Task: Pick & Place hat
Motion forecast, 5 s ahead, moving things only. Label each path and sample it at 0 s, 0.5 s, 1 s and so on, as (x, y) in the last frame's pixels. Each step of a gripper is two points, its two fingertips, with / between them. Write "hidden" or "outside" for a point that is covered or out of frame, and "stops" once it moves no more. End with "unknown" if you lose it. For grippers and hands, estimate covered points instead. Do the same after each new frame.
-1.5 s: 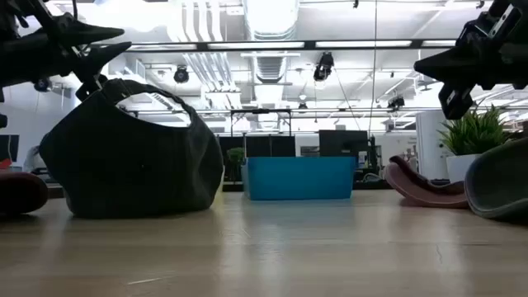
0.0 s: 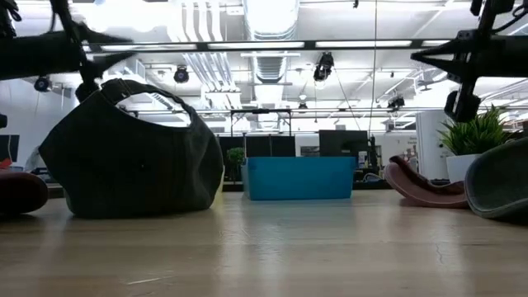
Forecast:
dark gray baseball cap: (133, 154) (133, 154) (133, 154) (133, 154) (139, 157) (151, 148) (188, 98) (225, 47) (259, 7) (286, 8) (307, 9)
robot's left gripper: (140, 60)/(139, 51) (142, 73)/(142, 66) (93, 128)/(96, 126) (46, 172)/(72, 164) (106, 193)/(126, 177) (123, 180)/(124, 179) (185, 64)/(186, 63) (224, 13)/(224, 12) outside outside outside
robot's right gripper: (411, 57)/(411, 57) (409, 45)/(409, 45) (407, 54)/(407, 55) (403, 76)/(404, 92) (402, 78)/(404, 100) (399, 87)/(403, 108) (399, 66)/(400, 82) (363, 75)/(363, 75) (325, 55)/(325, 55) (318, 28)/(318, 28) outside

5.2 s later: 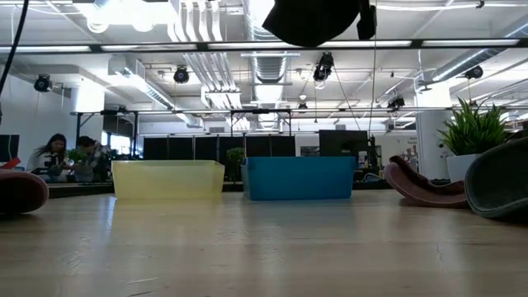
dark gray baseball cap: (313, 10) (316, 13) (319, 15) (322, 18) (322, 35) (325, 60) (335, 70) (343, 92) (333, 122) (319, 141) (323, 152)
robot's left gripper: outside outside (273, 10)/(273, 10) (269, 20)/(270, 19) (268, 49)/(269, 48) (265, 62)/(266, 62) (274, 69)/(274, 68) (274, 81)/(275, 80) (248, 117)/(248, 116) (239, 137)/(239, 136) (239, 144)/(240, 143)
robot's right gripper: outside (320, 23)/(320, 23) (320, 32)/(321, 33) (310, 18)/(320, 37) (329, 11)/(339, 30) (371, 29)/(375, 46) (373, 48)/(382, 59) (438, 17)/(426, 46) (488, 21)/(459, 57) (380, 73)/(370, 86) (299, 131)/(299, 133)

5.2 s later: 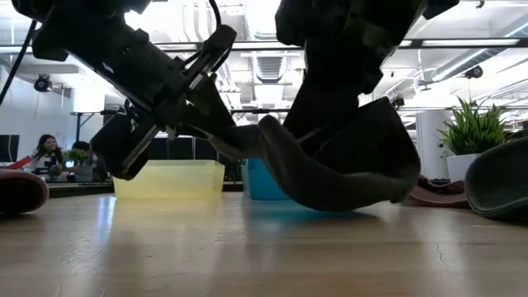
dark gray baseball cap: (327, 158) (326, 152) (320, 133) (322, 165) (320, 164) (319, 163) (319, 158) (324, 141) (332, 117) (346, 109) (354, 108)
robot's left gripper: (242, 145)/(243, 144) (231, 144)/(231, 143) (228, 145)/(229, 144) (225, 152)/(227, 150) (222, 156)/(223, 154) (222, 155)/(223, 154) (227, 148)/(228, 147) (231, 144)/(232, 143) (257, 111)/(258, 109) (275, 93)/(275, 92) (282, 87)/(284, 83)
robot's right gripper: (285, 137)/(286, 139) (286, 155)/(287, 156) (280, 115)/(281, 124) (289, 76)/(283, 88) (377, 51)/(360, 60) (394, 65)/(384, 77) (344, 62)/(346, 71) (360, 59)/(357, 70) (397, 98)/(383, 107) (359, 98)/(354, 104) (351, 101)/(349, 104)

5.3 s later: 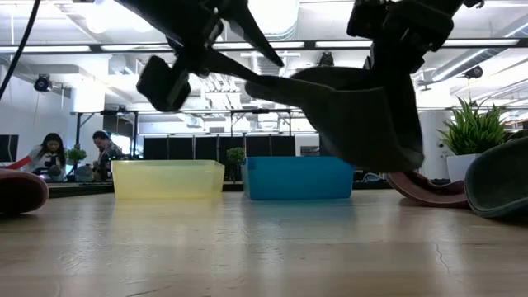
dark gray baseball cap: (351, 116) (345, 95) (338, 60) (343, 45) (342, 42) (345, 39) (365, 30) (384, 21) (399, 12) (400, 6) (396, 1)
robot's left gripper: (270, 81)/(281, 64) (219, 34)/(230, 14) (240, 17)/outside (271, 6)/outside (276, 20)/(280, 3) (260, 12)/outside (240, 16)/(239, 22) (243, 34)/(236, 40) (271, 7)/(265, 15) outside outside
robot's right gripper: (357, 107)/(357, 108) (362, 83)/(362, 83) (346, 30)/(346, 29) (356, 15)/(356, 15) (360, 14)/(360, 14) (348, 23)/(348, 23) (341, 69)/(341, 69) (360, 38)/(360, 38) (371, 21)/(371, 22) outside (375, 2)/(375, 3)

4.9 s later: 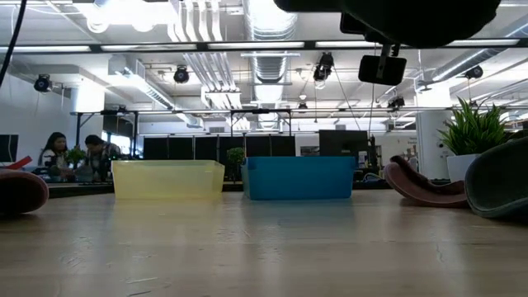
dark gray baseball cap: (400, 2) (384, 0) (382, 4) (354, 18) (312, 33) (279, 55) (253, 75) (191, 89) (166, 109) (171, 112) (175, 115)
robot's left gripper: outside outside outside outside (261, 38)/(261, 38) (251, 37)/(252, 36) (236, 55)/(237, 54) (179, 67)/(179, 66) (169, 93)/(170, 92) (177, 93)/(177, 90) (176, 99)/(176, 95)
robot's right gripper: (378, 3)/(378, 4) outside (354, 18)/(354, 20) (347, 0)/(346, 36) (360, 21)/(361, 61) (382, 12)/(386, 41) (388, 19)/(394, 47) (389, 23)/(394, 48) (387, 29)/(394, 52) stops

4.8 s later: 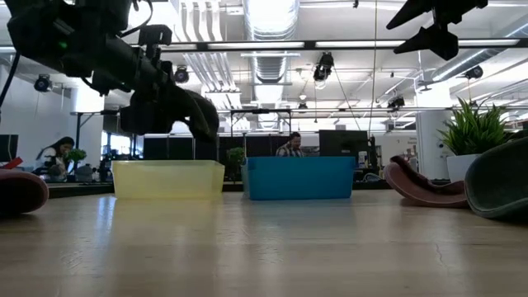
dark gray baseball cap: (175, 111) (174, 120) (169, 122) (172, 128) (174, 133) (173, 138) (171, 146) (169, 151) stops
robot's left gripper: (177, 95)/(177, 92) (178, 99)/(179, 90) (177, 98)/(179, 88) (174, 95)/(176, 86) (173, 95)/(176, 88) (182, 119)/(187, 100) (172, 120)/(176, 108) (172, 142)/(176, 133) (181, 150)/(190, 139) (185, 116)/(195, 102) (124, 86)/(138, 81)
robot's right gripper: (387, 29)/(394, 52) (387, 31)/(393, 52) (387, 31)/(393, 51) (387, 30)/(393, 51) (387, 30)/(393, 51) (388, 28)/(393, 50) (389, 25)/(393, 48) (339, 12)/(342, 43) (306, 44)/(313, 72) (304, 42)/(311, 70) (304, 39)/(310, 68)

